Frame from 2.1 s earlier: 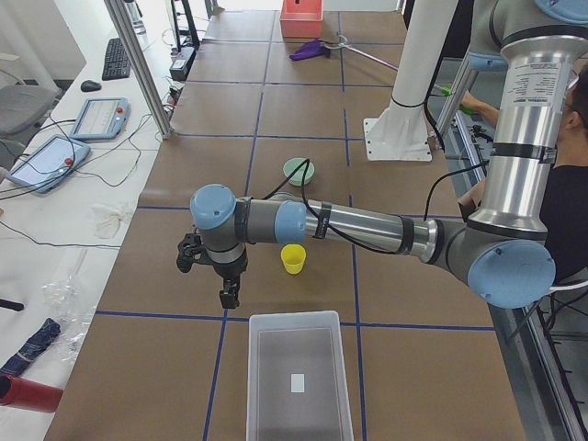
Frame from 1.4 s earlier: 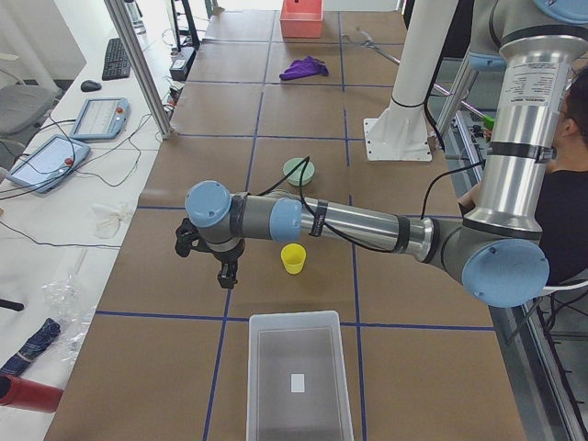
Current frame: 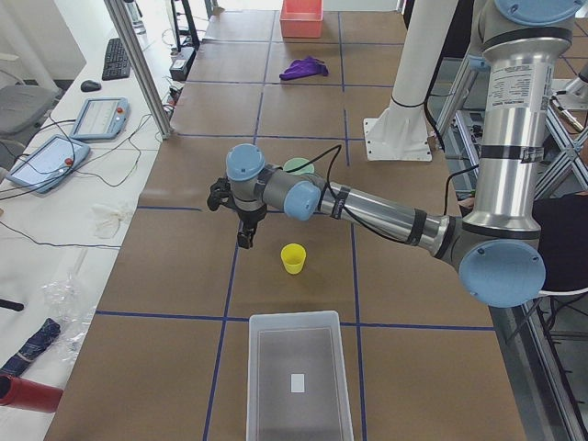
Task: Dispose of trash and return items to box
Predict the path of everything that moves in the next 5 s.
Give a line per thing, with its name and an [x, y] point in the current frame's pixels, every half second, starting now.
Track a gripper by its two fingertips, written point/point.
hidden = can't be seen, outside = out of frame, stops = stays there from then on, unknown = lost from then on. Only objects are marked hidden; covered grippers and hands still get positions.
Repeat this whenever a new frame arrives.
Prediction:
yellow cup: [293, 258] [293, 258] [293, 258] [293, 258] [293, 258] [293, 258] [293, 247] [293, 227] [283, 215] [258, 210] [236, 208]
robot's left gripper: [249, 245]/[260, 220] [268, 251]/[277, 226] [273, 272]/[282, 247] [281, 273]/[288, 249] [287, 275]/[294, 252] [288, 276]/[292, 262] [289, 258]/[290, 258] [289, 235]/[290, 234] [279, 223]/[280, 222] [251, 208]/[251, 207] [228, 214]/[228, 213]
robot's right gripper: outside outside outside outside outside outside outside [292, 10]/[293, 4] [293, 32]/[295, 25] [303, 48]/[306, 41] [313, 67]/[315, 58]

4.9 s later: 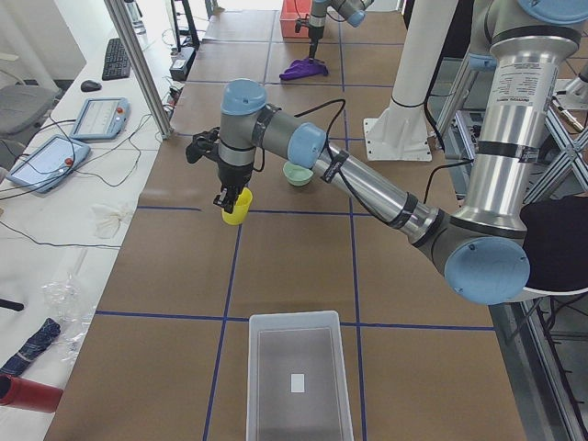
yellow cup: [236, 206] [233, 223] [230, 239] [227, 256] [248, 281] [269, 306] [284, 324] [294, 336] [300, 344] hidden [301, 342]
purple cloth: [304, 68] [304, 68] [304, 68] [304, 68] [307, 64] [309, 59] [308, 52] [303, 42] [299, 32] [296, 23] [295, 21]
robot's left gripper: [229, 212]/[230, 211] [221, 232]/[221, 231] [220, 246]/[220, 245] [219, 262]/[219, 261] [229, 284]/[229, 284] [261, 316]/[262, 316] [282, 347]/[282, 346] [289, 359]/[289, 358] [298, 354]/[298, 353] [300, 352]/[301, 351] [291, 356]/[298, 338]
robot's right gripper: [311, 65]/[313, 56] [317, 73]/[318, 63] [318, 73]/[319, 64] [318, 69]/[319, 67] [317, 64]/[317, 63] [313, 48]/[313, 48] [309, 30]/[309, 30] [303, 12]/[303, 12] [299, 0]/[299, 0] outside outside

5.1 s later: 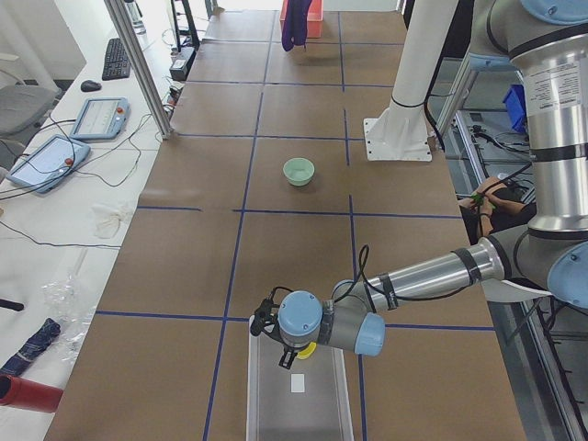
pale green bowl: [299, 171] [299, 171] [299, 171] [299, 171] [299, 171] [299, 171] hidden hidden [299, 171] [299, 171] [289, 163]
purple cloth: [295, 20] [296, 17] [298, 10] [301, 9] [304, 9] stops
robot's left gripper: [289, 357]/[299, 335] [271, 354]/[287, 323] [247, 315]/[259, 284] [239, 269]/[246, 240] [249, 239]/[253, 212] [258, 221]/[260, 195] [276, 197]/[275, 174] [292, 181]/[288, 162] [299, 185]/[295, 168] [301, 189]/[298, 173] [300, 182]/[299, 180]

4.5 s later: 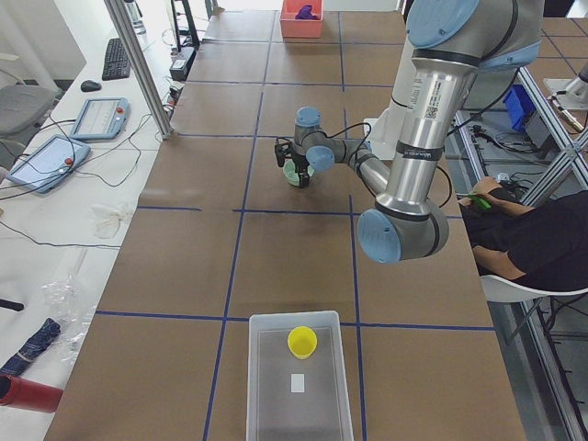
pale green bowl: [299, 171] [289, 163] [280, 155] [267, 156] [246, 179] [219, 231] [240, 298] [273, 368] [290, 409] [293, 420] [293, 420]
robot's left gripper: [301, 188]/[298, 174] [300, 181]/[299, 180] [298, 166]/[297, 165] [268, 167]/[268, 166] [244, 192]/[244, 191] [214, 242]/[214, 241] [209, 327]/[210, 325] [261, 405]/[261, 403] [286, 425]/[287, 421] [264, 416]/[273, 380] [226, 363]/[240, 326]
robot's right gripper: outside outside outside [296, 3]/outside [293, 4]/outside [288, 5]/outside stops

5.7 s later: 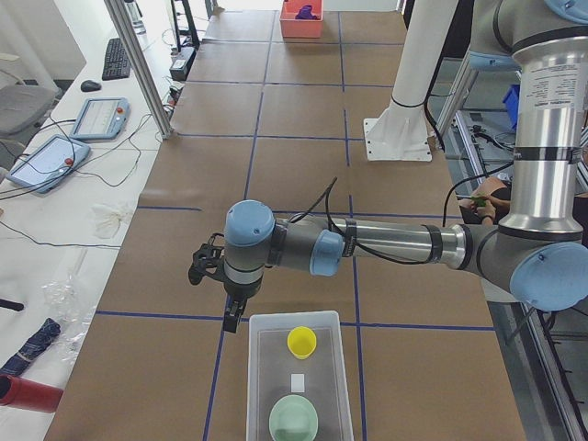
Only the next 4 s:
robot's left gripper: [233, 327]/[245, 294] [242, 319]/[253, 287] [251, 308]/[261, 277] [254, 312]/[264, 281] [253, 314]/[263, 283] stops

